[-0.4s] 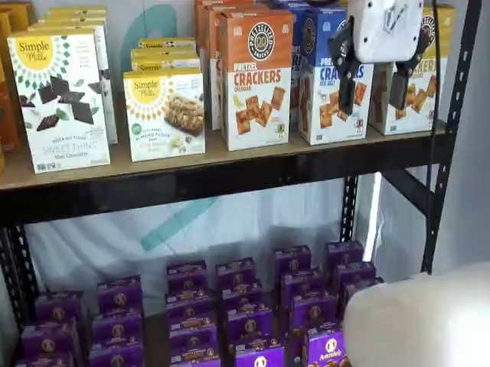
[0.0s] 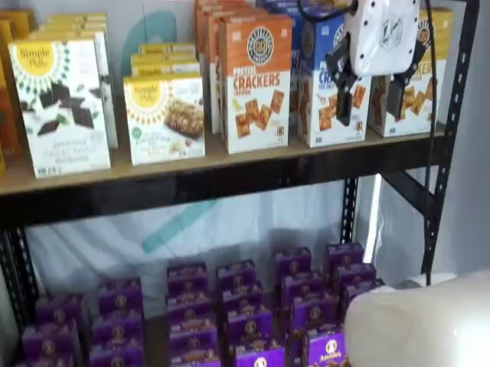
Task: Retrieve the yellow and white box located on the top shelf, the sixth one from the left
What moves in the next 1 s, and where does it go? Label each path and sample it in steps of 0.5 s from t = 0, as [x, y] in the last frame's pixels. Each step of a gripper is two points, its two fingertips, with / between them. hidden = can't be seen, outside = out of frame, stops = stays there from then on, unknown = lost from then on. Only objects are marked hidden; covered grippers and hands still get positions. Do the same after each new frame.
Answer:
white gripper with black fingers: [344, 125]/[394, 118] [351, 124]/[399, 118] [371, 112]/[417, 105]

